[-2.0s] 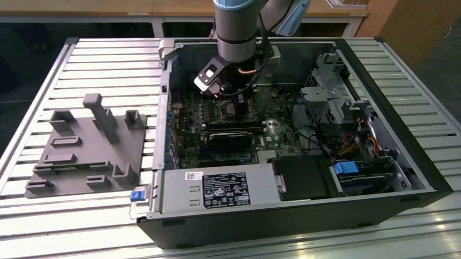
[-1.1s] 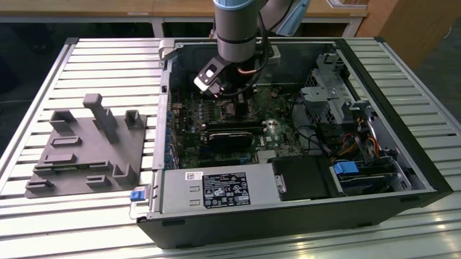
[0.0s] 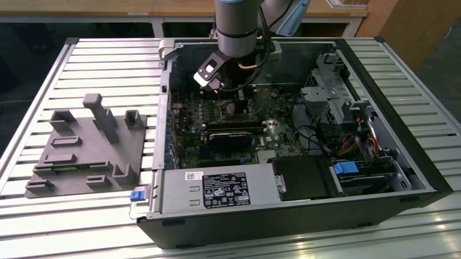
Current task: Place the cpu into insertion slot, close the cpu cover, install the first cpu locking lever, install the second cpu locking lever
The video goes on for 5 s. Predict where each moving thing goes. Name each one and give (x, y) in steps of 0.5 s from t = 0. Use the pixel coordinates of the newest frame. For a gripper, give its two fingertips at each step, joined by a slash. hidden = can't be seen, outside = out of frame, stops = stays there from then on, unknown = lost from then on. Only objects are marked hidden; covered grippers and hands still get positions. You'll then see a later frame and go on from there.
gripper: (239, 119)/(238, 108) (239, 115)/(238, 110) (238, 113)/(238, 112) (238, 112)/(238, 112) (238, 112)/(238, 112) (238, 112)/(238, 112) (238, 111)/(238, 111) (239, 111)/(238, 111) stops

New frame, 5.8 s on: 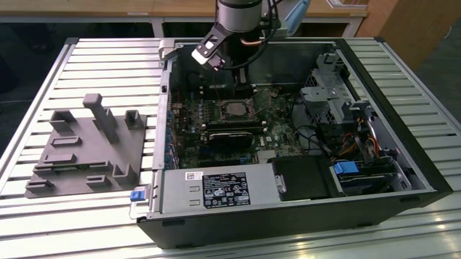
gripper: (239, 100)/(239, 100) (239, 97)/(239, 97) (239, 99)/(239, 99) (240, 100)/(240, 100) (251, 100)/(251, 100) (256, 100)/(256, 100) (258, 100)/(258, 100) (259, 101)/(259, 100) (259, 101)/(259, 101) (260, 101)/(260, 101) (264, 100)/(264, 100)

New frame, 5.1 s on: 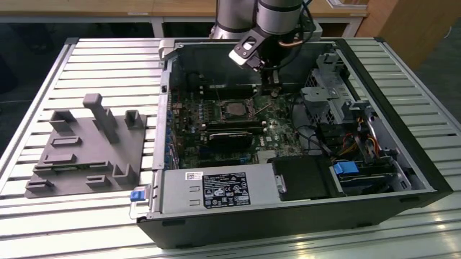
gripper: (264, 100)/(264, 100) (266, 99)/(266, 99) (267, 99)/(267, 99) (269, 99)/(269, 99) (273, 99)/(273, 99) (274, 99)/(274, 98) (275, 99)/(275, 99) (276, 100)/(276, 99) (276, 101)/(276, 101) (275, 101)/(275, 101) (271, 102)/(271, 102)

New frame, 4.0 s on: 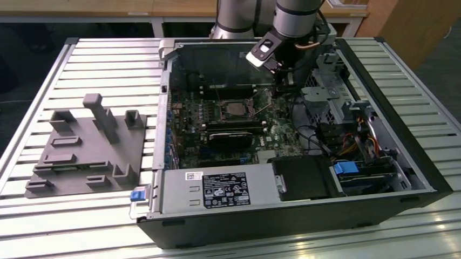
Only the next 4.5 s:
metal CPU socket cover: (261, 101) (259, 101) (257, 100) (254, 99) (252, 98) (244, 103) (236, 109) stops
gripper: (276, 101)/(276, 101) (275, 101)/(275, 101) (271, 102)/(271, 102) (266, 102)/(266, 102) (260, 102)/(260, 102) (256, 103)/(256, 102) (252, 103)/(252, 103) (250, 103)/(250, 103) stops

